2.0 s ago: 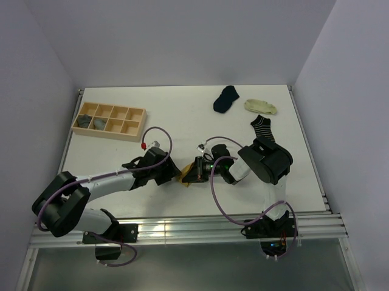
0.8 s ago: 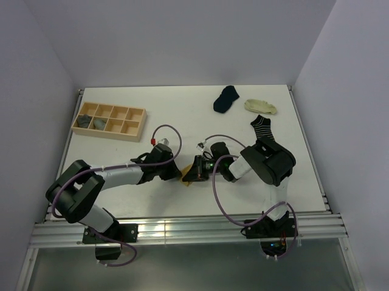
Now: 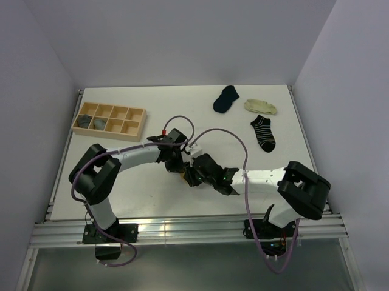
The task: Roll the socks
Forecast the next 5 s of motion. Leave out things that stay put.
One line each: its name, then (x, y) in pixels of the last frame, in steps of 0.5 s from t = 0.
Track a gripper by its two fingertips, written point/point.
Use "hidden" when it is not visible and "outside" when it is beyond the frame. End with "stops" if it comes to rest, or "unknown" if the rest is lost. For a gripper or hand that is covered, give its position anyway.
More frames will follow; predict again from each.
robot's left gripper: (182, 171)/(182, 171) (181, 172)/(181, 172) (179, 171)/(179, 171) (174, 174)/(178, 172) (165, 171)/(178, 163) (172, 177)/(185, 171) (177, 176)/(187, 171) (185, 173)/(185, 173) stops
robot's right gripper: (184, 177)/(189, 174) (180, 179)/(184, 175) (181, 175)/(182, 175) (182, 178)/(182, 178) (187, 178)/(187, 178) (190, 178)/(190, 178) (191, 177)/(191, 177) (192, 176)/(192, 176) (196, 171)/(200, 170) (186, 176)/(190, 173) (184, 179)/(188, 176)

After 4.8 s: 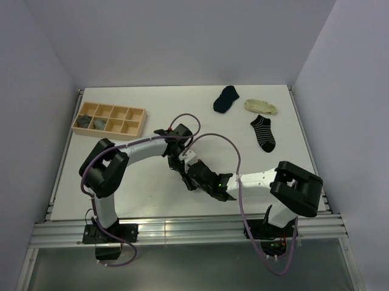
mustard yellow sock: hidden (191, 168) (181, 172) (178, 174) (179, 175) (179, 174) (181, 173) (182, 173) hidden hidden (180, 170)
robot's left gripper: (184, 171)/(184, 171) (182, 170)/(182, 170) (173, 169)/(178, 168) (160, 167)/(173, 161) (163, 176)/(176, 170) (166, 179)/(175, 175) (175, 173)/(175, 173) (176, 173)/(176, 173) (176, 172)/(176, 172) (176, 170)/(176, 170) (166, 168)/(180, 165)
robot's right gripper: (183, 179)/(187, 175) (183, 177)/(187, 174) (180, 177)/(180, 177) (177, 181)/(177, 181) (179, 179)/(179, 179) (179, 179)/(179, 179) (182, 175)/(183, 175) (179, 176)/(184, 172) (176, 182)/(180, 177) (178, 177)/(179, 176) (178, 177)/(178, 176)

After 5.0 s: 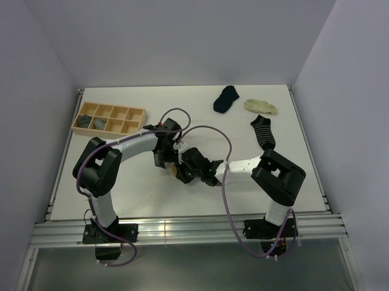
robot's left gripper: (166, 167)/(180, 164) (160, 165)/(175, 158) (167, 175)/(180, 169) (170, 175)/(178, 170) (177, 171)/(177, 171) (177, 169)/(177, 169) (177, 170)/(177, 170) (175, 169)/(179, 169) (159, 158)/(174, 153) (160, 168)/(175, 162) (170, 174)/(179, 170)
robot's right gripper: (178, 177)/(178, 176) (178, 178)/(179, 178) (181, 177)/(181, 177) (181, 177)/(181, 177) (184, 174)/(187, 174) (180, 176)/(186, 172) (177, 179)/(182, 174) (180, 176)/(180, 176) (180, 177)/(180, 177) (182, 178)/(182, 178) (183, 177)/(183, 177)

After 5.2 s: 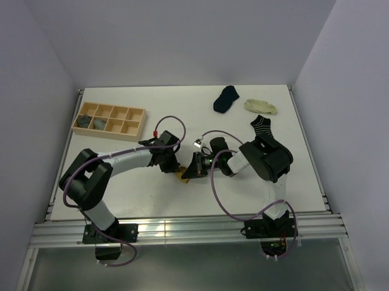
robot's left gripper: (176, 171)/(178, 170) (179, 168)/(179, 168) (179, 168)/(179, 168) (179, 168)/(179, 168) (168, 168)/(180, 166) (165, 168)/(177, 163) (172, 172)/(181, 167) (178, 170)/(181, 169) stops
robot's right gripper: (183, 177)/(183, 177) (186, 172)/(191, 171) (181, 174)/(187, 170) (181, 177)/(184, 174) (181, 176)/(181, 176) (181, 178)/(181, 178) (184, 179)/(184, 179) (187, 176)/(187, 176) (185, 174)/(191, 170) (177, 180)/(184, 175) (179, 180)/(186, 175)

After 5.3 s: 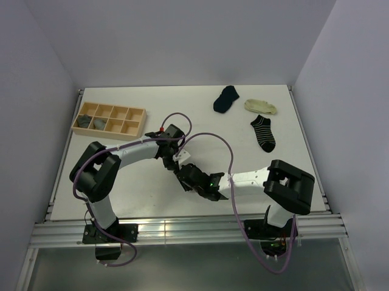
mustard yellow sock: hidden hidden (181, 173) (179, 172) (177, 172) (176, 172) (176, 171) (166, 161) (134, 132) (118, 123) (115, 125)
robot's left gripper: (178, 170)/(181, 169) (178, 170)/(181, 169) (173, 170)/(183, 167) (166, 170)/(179, 162) (167, 173)/(178, 164) (169, 173)/(180, 166) (174, 169)/(177, 167) (167, 166)/(170, 164) (130, 125)/(133, 122) (111, 121)/(115, 119) (112, 125)/(115, 123)
robot's right gripper: (182, 179)/(189, 174) (184, 180)/(189, 177) (185, 179)/(185, 179) (183, 178)/(183, 178) (181, 178)/(181, 178) (180, 177)/(180, 177) (180, 176)/(180, 176) (190, 172)/(197, 171) (215, 147)/(234, 145) (230, 146)/(251, 146) (231, 148)/(253, 148)

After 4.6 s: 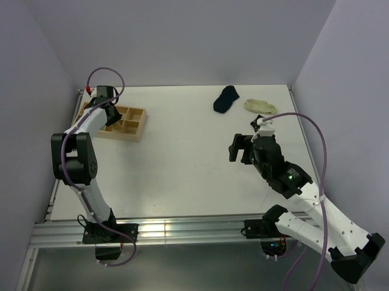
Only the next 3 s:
robot's left gripper: (112, 122)/(115, 120) (113, 127)/(116, 125) (115, 129)/(119, 127) (112, 130)/(120, 126) (93, 113)/(109, 102) (41, 147)/(61, 128) (36, 177)/(55, 156)
robot's right gripper: (230, 147)/(252, 147) (232, 147)/(253, 147) (234, 146)/(255, 146) (237, 143)/(259, 144) (261, 134)/(285, 137) (308, 141)/(334, 149) (313, 145)/(340, 153)

